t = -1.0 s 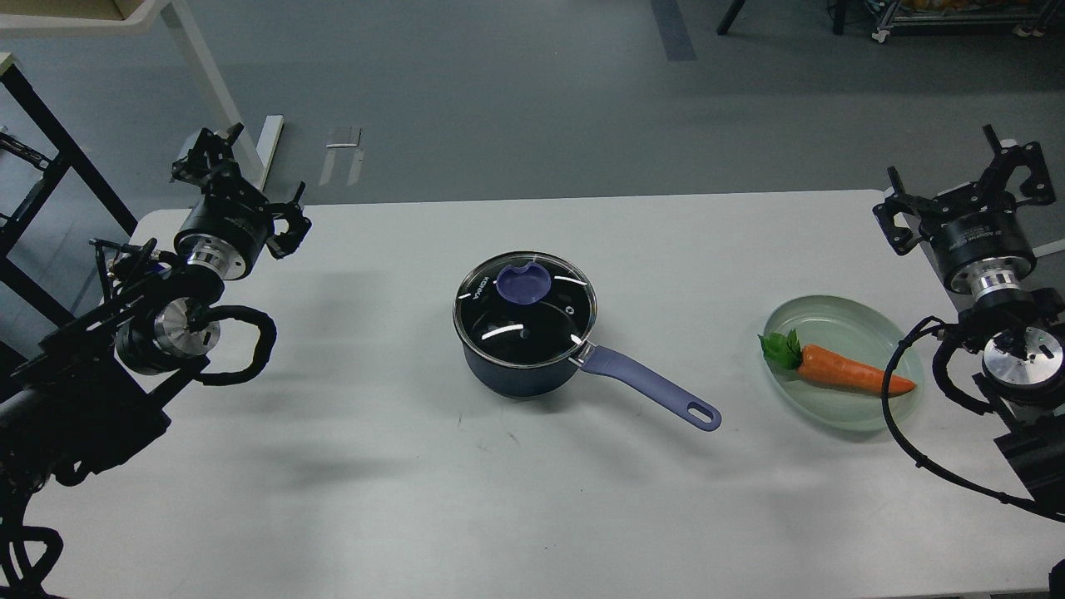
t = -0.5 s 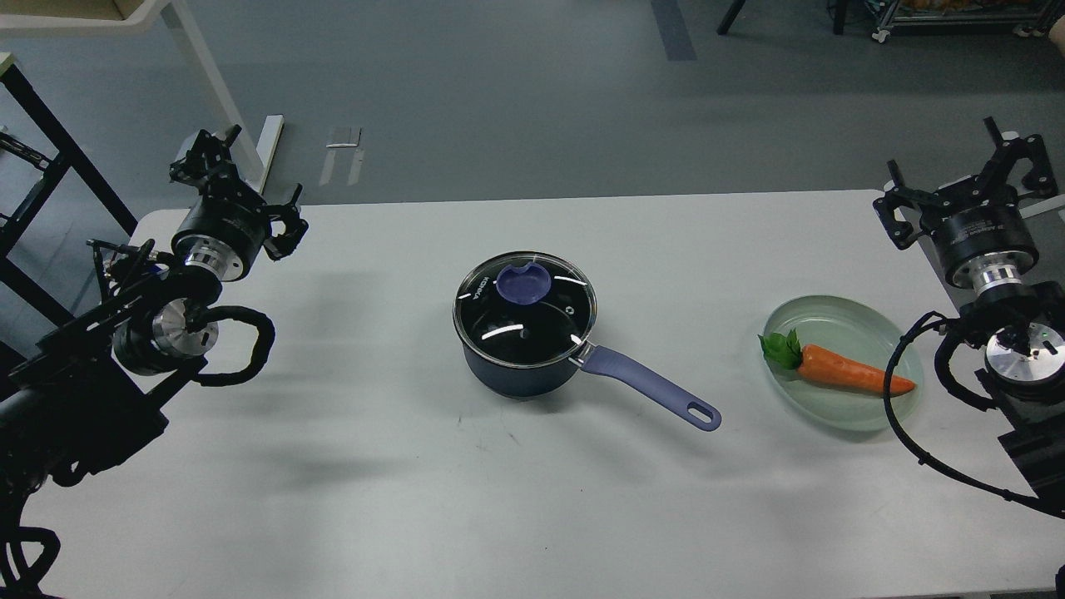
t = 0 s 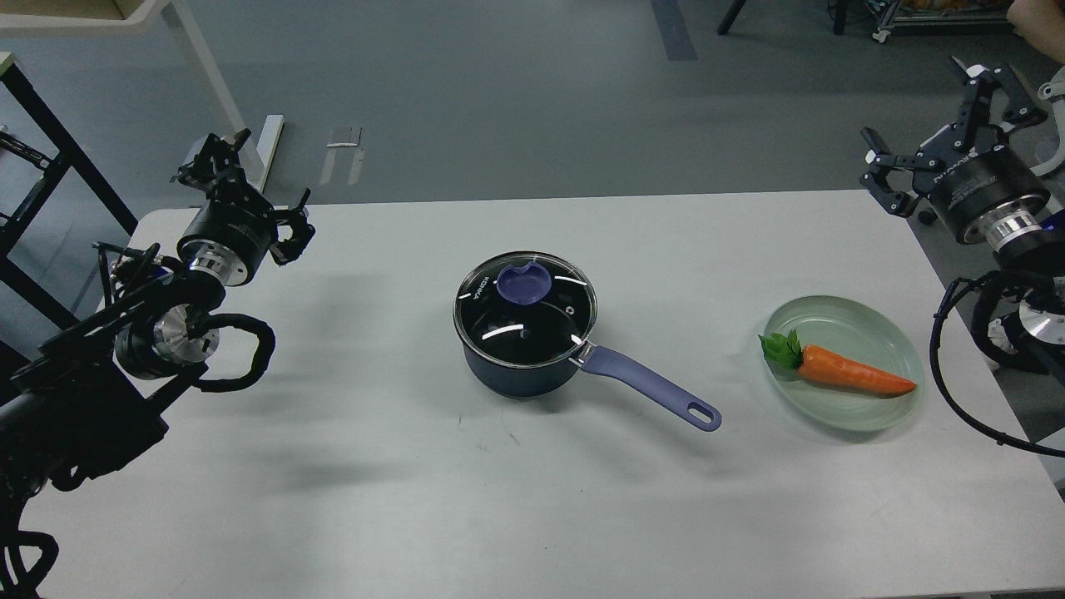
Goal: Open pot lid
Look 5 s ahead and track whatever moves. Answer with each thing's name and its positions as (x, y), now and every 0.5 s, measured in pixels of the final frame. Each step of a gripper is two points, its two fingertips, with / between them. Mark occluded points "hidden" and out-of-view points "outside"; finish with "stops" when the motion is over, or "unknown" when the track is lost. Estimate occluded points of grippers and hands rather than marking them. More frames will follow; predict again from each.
robot's left gripper: (240, 134)/(296, 187) (248, 128)/(303, 183) (251, 125)/(306, 181) (242, 121)/(298, 178) (224, 118)/(281, 175) (228, 116)/(285, 173) (230, 116)/(287, 174) (257, 105)/(302, 168) (420, 76)/(406, 125) (554, 241)/(509, 208) (545, 299)/(507, 251)
robot's right gripper: (949, 61)/(871, 126) (754, 61)/(764, 127) (622, 188)/(678, 191) (592, 306)/(641, 267) (621, 384)/(658, 341) (634, 412)/(665, 378) (633, 410)/(657, 384) (639, 405)/(651, 391) stops

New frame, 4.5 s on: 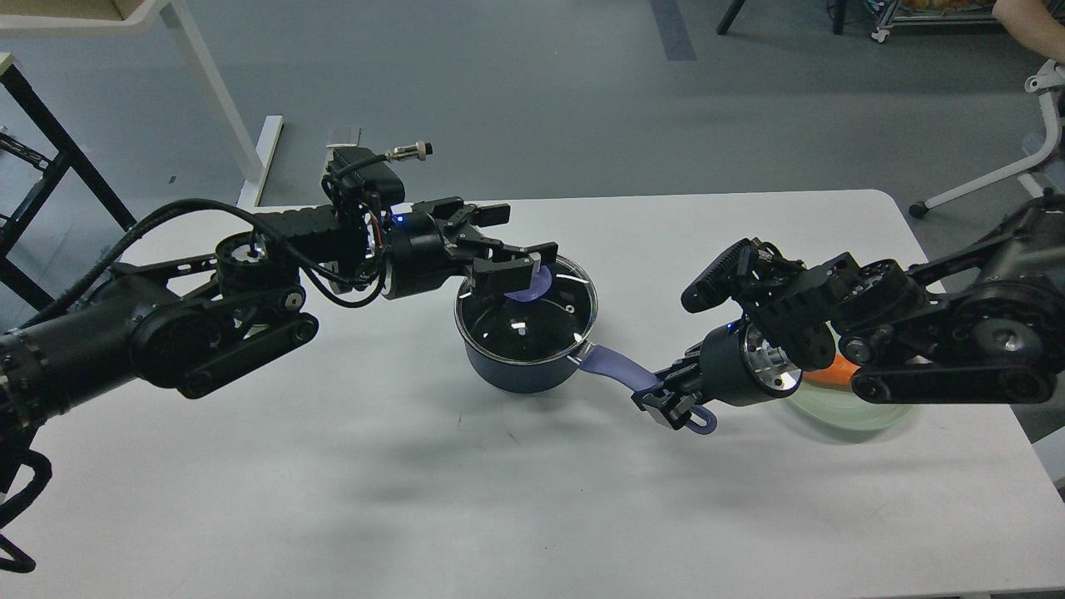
glass pot lid with blue knob: (526, 306) (525, 306) (523, 305) (522, 290) (380, 240) (279, 328) (265, 342) stops
robot's left gripper: (554, 246)/(509, 211) (545, 300)/(507, 252) (542, 294)/(519, 265) (543, 280)/(527, 259) (375, 217)/(354, 201) (279, 312)/(256, 299) (279, 321)/(256, 307) (276, 321)/(250, 306) (284, 327)/(240, 301) (252, 213)/(196, 215) (235, 115)/(211, 160)
robot's right gripper: (640, 398)/(650, 387) (637, 397)/(647, 386) (637, 397)/(647, 385) (637, 398)/(648, 386) (635, 397)/(646, 385) (637, 399)/(648, 387) (639, 400)/(649, 388) (637, 400)/(648, 388) (634, 407)/(652, 387) (617, 369)/(662, 327) (631, 149)/(682, 155)

